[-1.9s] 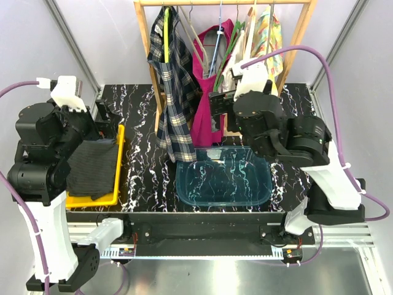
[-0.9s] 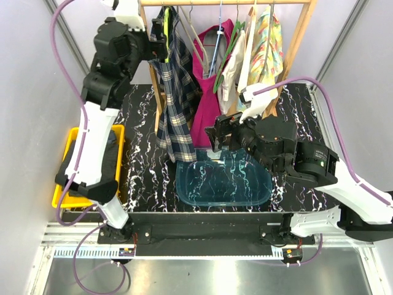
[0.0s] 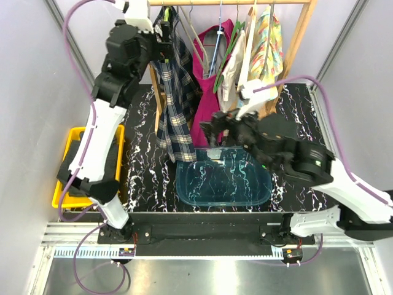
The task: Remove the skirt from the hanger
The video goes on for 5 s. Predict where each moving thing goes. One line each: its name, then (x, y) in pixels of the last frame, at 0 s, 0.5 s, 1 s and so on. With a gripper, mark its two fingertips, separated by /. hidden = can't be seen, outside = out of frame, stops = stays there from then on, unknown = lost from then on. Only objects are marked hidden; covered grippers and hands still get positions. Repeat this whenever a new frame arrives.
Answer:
navy plaid skirt: (174, 89) (174, 89) (175, 89) (170, 91) (157, 100) (119, 135) (133, 169) (149, 180) (154, 180) (156, 181) (183, 174)
lime green hanger: (166, 34) (166, 34) (167, 33) (164, 31) (147, 36) (109, 80) (131, 127) (149, 146) (151, 147) (155, 147) (182, 137)
robot's left gripper: (144, 36)/(172, 38) (156, 36)/(183, 38) (164, 36)/(165, 36) (166, 34)/(168, 35) (146, 29)/(148, 30) (85, 88)/(87, 89) (110, 144)/(111, 146) (116, 152)/(117, 154) (113, 154)/(114, 156) (117, 153)/(118, 156) (130, 132)/(132, 134)
robot's right gripper: (201, 123)/(226, 114) (210, 126)/(234, 117) (217, 127)/(236, 120) (218, 132)/(235, 125) (218, 134)/(234, 128) (208, 136)/(232, 124) (232, 153)/(249, 128) (240, 155)/(257, 126) (230, 159)/(247, 131) (220, 156)/(220, 156) (265, 149)/(265, 149)

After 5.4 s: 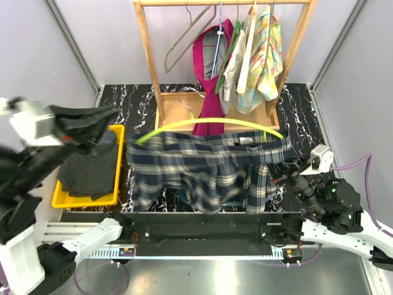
navy plaid skirt: (209, 166) (241, 175) (202, 184) (210, 186) (209, 175) (200, 160) (204, 161) (207, 162) (206, 161) (198, 158) (197, 157)
lime green hanger: (208, 128) hidden (163, 180) (200, 212) (197, 201) (157, 169) (162, 172) (169, 176) (176, 180) (161, 169) (157, 164)
clear teal plastic tub: (223, 176) (225, 179) (218, 185) (213, 189) stops
robot's left gripper: (116, 109)/(117, 110) (123, 116)/(123, 116) (161, 118)/(167, 124) (160, 135)/(164, 152) (148, 151)/(153, 172) (150, 151)/(156, 168) (150, 147)/(156, 159) (148, 145)/(154, 157) (155, 153)/(160, 168) (147, 150)/(156, 171) (157, 148)/(162, 156)
robot's right gripper: (262, 149)/(262, 149) (268, 136)/(268, 136) (194, 168)/(194, 168) (207, 169)/(207, 169) (202, 124)/(202, 124) (196, 121)/(196, 121) (199, 121)/(199, 121) (203, 122)/(203, 122) (197, 118)/(197, 118) (193, 117)/(193, 117) (193, 117)/(193, 117)

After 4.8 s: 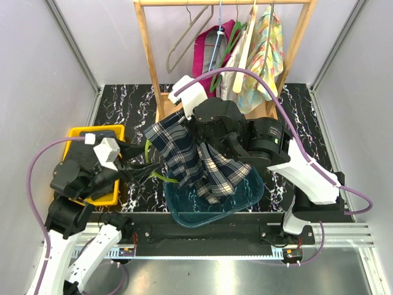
navy plaid skirt: (196, 157) (199, 157) (216, 162) (236, 158) (220, 168) (216, 176) (214, 183) (213, 184) (213, 184) (213, 184) (216, 178)
lime green hanger: (157, 165) (157, 164) (157, 157) (153, 143) (134, 123) (126, 153) (141, 150) (141, 144) stops
robot's left gripper: (152, 147)/(161, 162) (161, 148)/(162, 150) (154, 146)/(155, 148) (146, 132)/(147, 134) (99, 93)/(101, 95) (116, 142)/(118, 143) (119, 133)/(141, 146) (118, 129)/(141, 142) (120, 132)/(144, 145) (118, 131)/(142, 144) (117, 124)/(142, 137)
robot's right gripper: (193, 117)/(193, 117) (196, 118)/(196, 118) (239, 117)/(239, 117) (246, 118)/(246, 118) (225, 129)/(225, 129) (216, 163)/(216, 163) (208, 202)/(211, 200) (194, 198)/(208, 187) (193, 172)/(205, 164) (190, 181)/(191, 181) (202, 152)/(206, 151)

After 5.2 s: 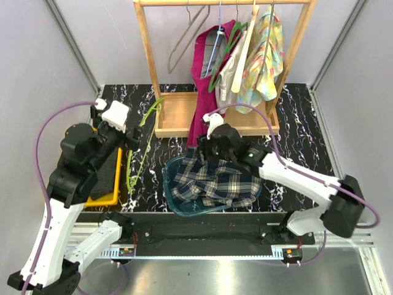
magenta skirt: (207, 86) (207, 86) (207, 86) (209, 86) (210, 86) (211, 87) (211, 88) (212, 96) (210, 96) (205, 93) (195, 98)
light blue wire hanger: (217, 43) (217, 43) (217, 43) (217, 43) (217, 43) (219, 44) (221, 44) (221, 48) (209, 51) (195, 53) (198, 52)
robot's left gripper: (118, 113)/(143, 127) (118, 110)/(144, 123) (115, 120)/(141, 133) (112, 121)/(139, 134) (112, 121)/(139, 134) (111, 123)/(138, 136) (111, 125)/(138, 138) (114, 127)/(140, 140) stops
robot's right gripper: (195, 153)/(206, 149) (195, 2)/outside (171, 41)/(192, 43) (189, 42)/(212, 45) (205, 42)/(228, 46) (205, 44)/(226, 48) (211, 52)/(219, 53) (210, 44)/(219, 43) (210, 43)/(219, 43) (185, 50)/(193, 44) (195, 51)/(202, 46)

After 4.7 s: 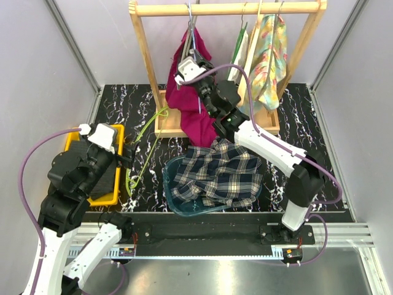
magenta skirt: (193, 93) (196, 101) (199, 106) (193, 106) (193, 106) (193, 106) (193, 106) (193, 106) (193, 106) (192, 105) (187, 103)
light blue wire hanger: (196, 60) (199, 47) (204, 52) (196, 45) (204, 46) (194, 47) (200, 46) stops
grey hanger: (189, 45) (192, 37) stops
robot's right gripper: (187, 56)/(195, 50) (207, 44)/(207, 44) (220, 20)/(220, 20) (220, 25)/(242, 18) (189, 107)/(215, 93) (184, 119)/(203, 107) (182, 117)/(202, 111) (196, 113)/(215, 113) (188, 123)/(205, 123) (196, 125)/(196, 125) (171, 98)/(171, 98)

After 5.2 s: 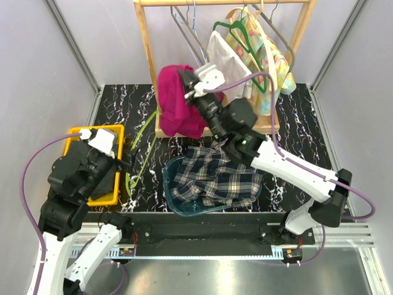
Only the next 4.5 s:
magenta skirt: (184, 102) (198, 110) (227, 112) (276, 147) (234, 139) (217, 155) (214, 173) (214, 176) (219, 181) (221, 182)
robot's right gripper: (180, 68)/(180, 68) (186, 45)/(186, 45) (275, 27)/(275, 27) (272, 44)/(272, 44) (233, 48)/(233, 48) (214, 89)/(214, 89) (206, 140)/(206, 140) (203, 178)/(203, 178) (194, 210)/(211, 203) (189, 171)/(209, 160)

